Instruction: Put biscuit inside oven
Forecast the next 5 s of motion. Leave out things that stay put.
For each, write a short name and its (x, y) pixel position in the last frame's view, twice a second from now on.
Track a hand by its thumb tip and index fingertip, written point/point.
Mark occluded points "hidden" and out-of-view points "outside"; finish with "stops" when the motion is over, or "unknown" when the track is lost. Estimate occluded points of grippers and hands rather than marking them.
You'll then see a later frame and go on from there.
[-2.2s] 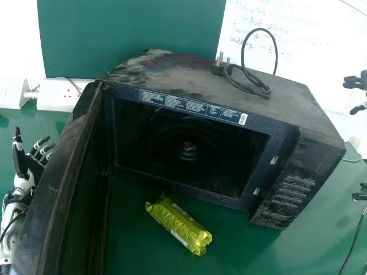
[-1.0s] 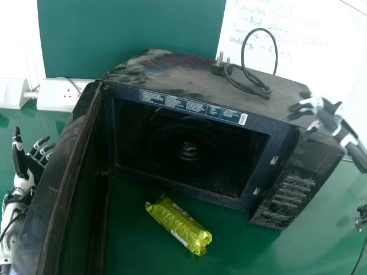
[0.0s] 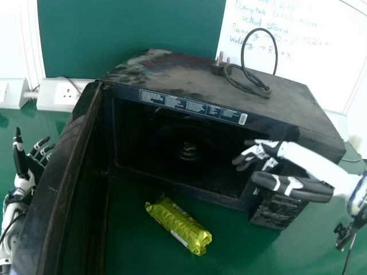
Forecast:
left robot hand: (17, 128)/(49, 137) (21, 126)/(52, 137) (21, 124)/(54, 134) (23, 125)/(55, 135) (24, 125)/(56, 135) stops
right robot hand: (252, 176)/(233, 162) (219, 203)/(234, 184) (201, 215)/(219, 191) (180, 224)/(198, 199) (172, 226)/(193, 202) (165, 228)/(189, 205) (157, 232)/(184, 207) (148, 238)/(178, 205) (151, 237)/(178, 205) (157, 237)/(182, 206) (166, 231)/(182, 202)

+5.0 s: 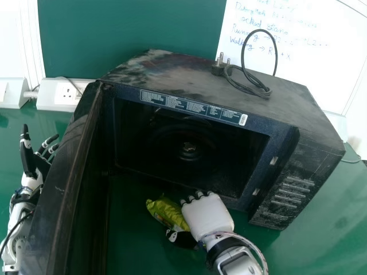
green biscuit packet: (178, 222) (178, 223) (177, 221) (176, 220) (177, 215) (181, 206) (183, 196) (182, 180) (181, 164) (180, 151) (180, 152)
right robot hand: (166, 231)/(182, 202) (166, 235)/(180, 205) (164, 230)/(179, 203) (163, 226)/(178, 202) (164, 220)/(180, 197) (167, 210)/(184, 186) (169, 199)/(188, 174) (168, 183)/(186, 160) (167, 167)/(183, 146) (167, 155)/(182, 134) (170, 157)/(185, 132)

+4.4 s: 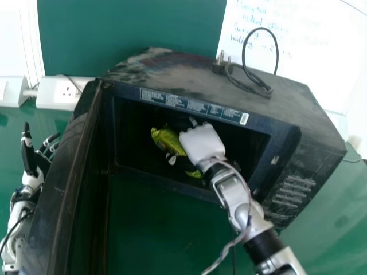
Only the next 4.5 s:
black microwave oven door: (73, 189) (73, 189) (73, 189) (73, 189) (73, 189) (73, 189) (73, 189) (74, 189) (77, 189) (157, 188)
left robot hand: (26, 123)/(60, 133) (26, 122)/(60, 133) (26, 122)/(60, 133) (26, 122)/(60, 133) (26, 122)/(59, 134) (26, 122)/(59, 134) (22, 121)/(57, 132) (25, 120)/(59, 128) (40, 122)/(68, 128) (79, 135)/(111, 129)
right robot hand: (167, 155)/(182, 134) (170, 156)/(185, 133) (172, 158)/(188, 131) (175, 160)/(191, 129) (170, 164)/(190, 130) (176, 160)/(202, 121) (230, 123)/(245, 94) (287, 84)/(283, 74) outside outside

